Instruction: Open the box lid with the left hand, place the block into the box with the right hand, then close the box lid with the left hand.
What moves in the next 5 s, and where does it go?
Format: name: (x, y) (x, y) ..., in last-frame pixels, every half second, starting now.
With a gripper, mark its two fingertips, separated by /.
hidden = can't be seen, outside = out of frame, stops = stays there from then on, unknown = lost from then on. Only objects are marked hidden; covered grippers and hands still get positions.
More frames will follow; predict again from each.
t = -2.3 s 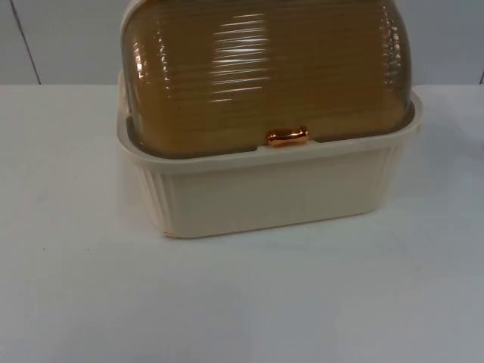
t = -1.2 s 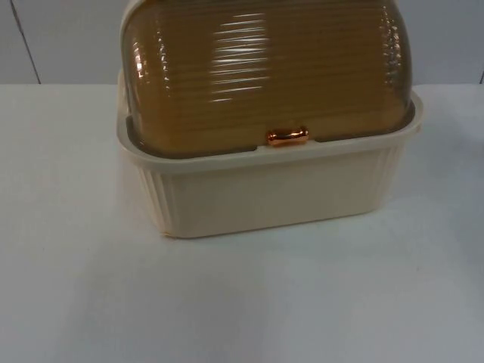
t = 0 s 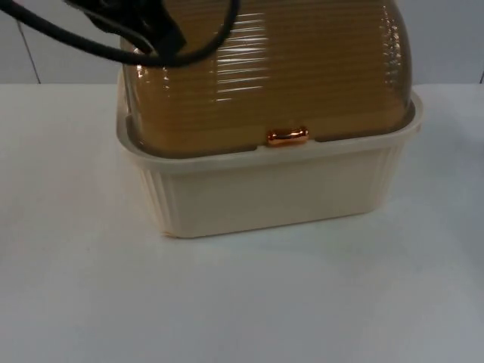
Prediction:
cream plastic box: (268, 140) (268, 140) (268, 140) (268, 138) (267, 135) (267, 135) (268, 135) (268, 135) (268, 132) stops
translucent amber box lid: (267, 72) (267, 72) (267, 72) (267, 70) (266, 67) (266, 67) (266, 67) (267, 67) (266, 63) (265, 59) (264, 46)
left gripper: (148, 50)/(174, 48) (235, 142)/(268, 143) (296, 212)/(335, 216) (293, 212)/(337, 213) (290, 216)/(333, 216) (290, 215)/(334, 215) (291, 214)/(336, 214) (292, 213)/(338, 212) (287, 209)/(334, 207) (281, 203)/(328, 202) (275, 187)/(321, 185)

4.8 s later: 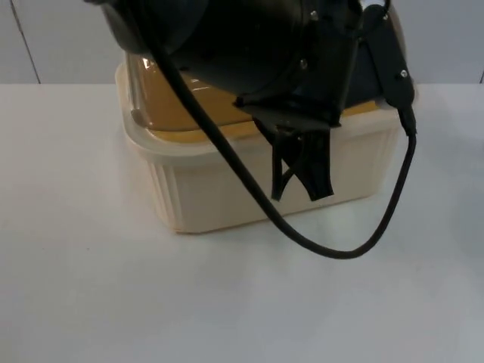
cream plastic box: (266, 131) (266, 128) (265, 121) (265, 124) (265, 126) (266, 130) stops
translucent amber box lid: (265, 54) (263, 36) (262, 21) (261, 14) (259, 8) (259, 8) (259, 9) stops
left gripper: (276, 198)/(321, 197) (267, 169)/(316, 167) (250, 140)/(301, 138) (239, 118)/(291, 116) (227, 96)/(281, 93) (220, 84)/(276, 79) (213, 71)/(272, 66) outside outside outside outside

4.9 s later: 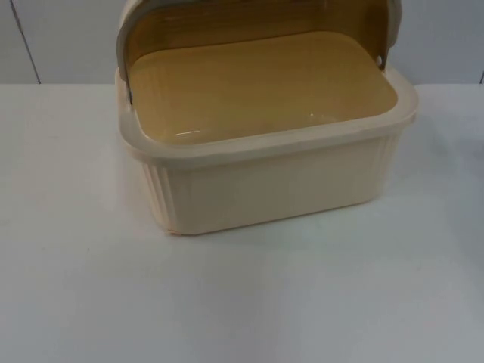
red block: hidden hidden hidden hidden hidden hidden hidden hidden hidden (380, 117) (323, 93)
right gripper: outside outside outside outside outside outside outside outside outside (358, 119)/(406, 110) (302, 93)/(340, 85)

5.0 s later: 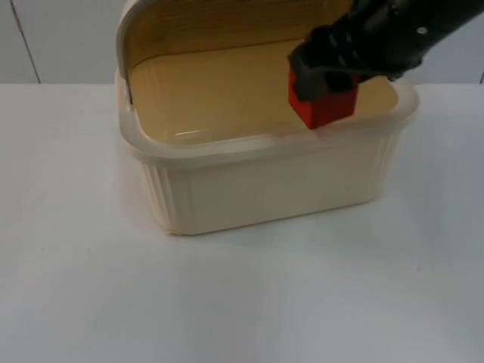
red block: (323, 93) (290, 95) hidden hidden hidden hidden hidden hidden hidden hidden hidden
right gripper: (302, 93)/(340, 85) (268, 91)/(301, 95) (261, 76)/(292, 79) (309, 70)/(335, 77) (389, 73)/(408, 87) (453, 76)/(467, 96) outside outside outside outside outside

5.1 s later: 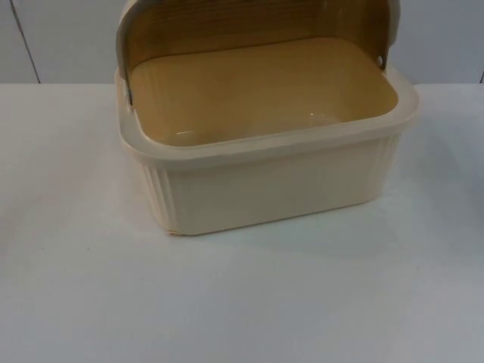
translucent amber box lid: (259, 14) (259, 12) (262, 8) (262, 26) (263, 45) (264, 64) stops
left gripper: outside outside (286, 6)/(296, 8) (307, 31)/(319, 31) (328, 56)/(342, 55) (349, 82)/(365, 79) outside outside outside outside outside

